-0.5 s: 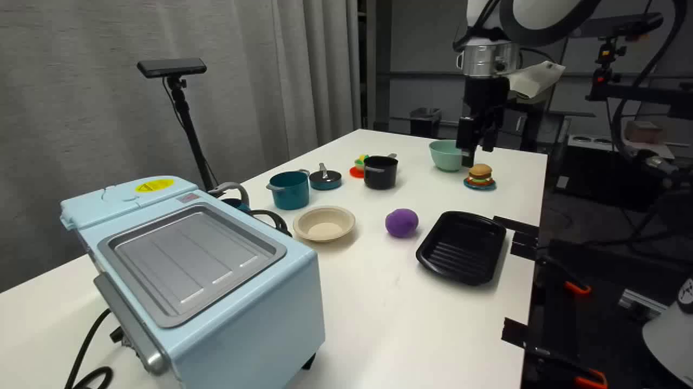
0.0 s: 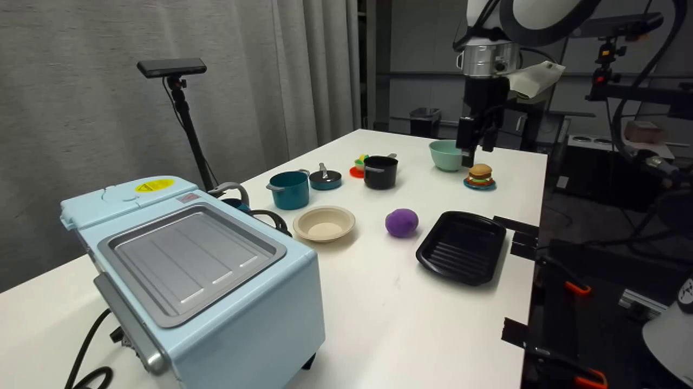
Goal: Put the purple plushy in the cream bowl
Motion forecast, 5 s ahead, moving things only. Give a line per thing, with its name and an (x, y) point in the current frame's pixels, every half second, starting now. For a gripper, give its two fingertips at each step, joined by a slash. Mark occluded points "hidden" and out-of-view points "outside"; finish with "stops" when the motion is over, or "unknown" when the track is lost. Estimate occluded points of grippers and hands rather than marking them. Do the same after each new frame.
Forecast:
purple plushy: (402, 223) (402, 223) (402, 223) (402, 223) (402, 223) (396, 222) (391, 219) (370, 214) (339, 206) (322, 207) (322, 219)
gripper: (487, 151)/(468, 166) (487, 151)/(469, 166) (480, 167)/(463, 184) (448, 183)/(430, 200) (423, 206)/(403, 223) (407, 218)/(387, 236) (400, 224)/(389, 234) (375, 217)/(374, 218) (338, 207)/(338, 207) (324, 226)/(324, 226) (328, 231)/(321, 234)

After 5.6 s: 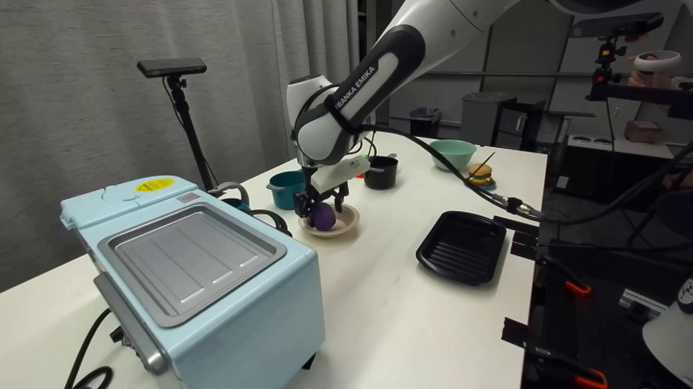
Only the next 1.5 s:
purple plushy: (323, 217) (328, 218) (333, 218) (338, 218)
gripper: (337, 213)/(313, 226) (338, 192)/(310, 204) (338, 178)/(310, 188) (338, 179)/(310, 189)

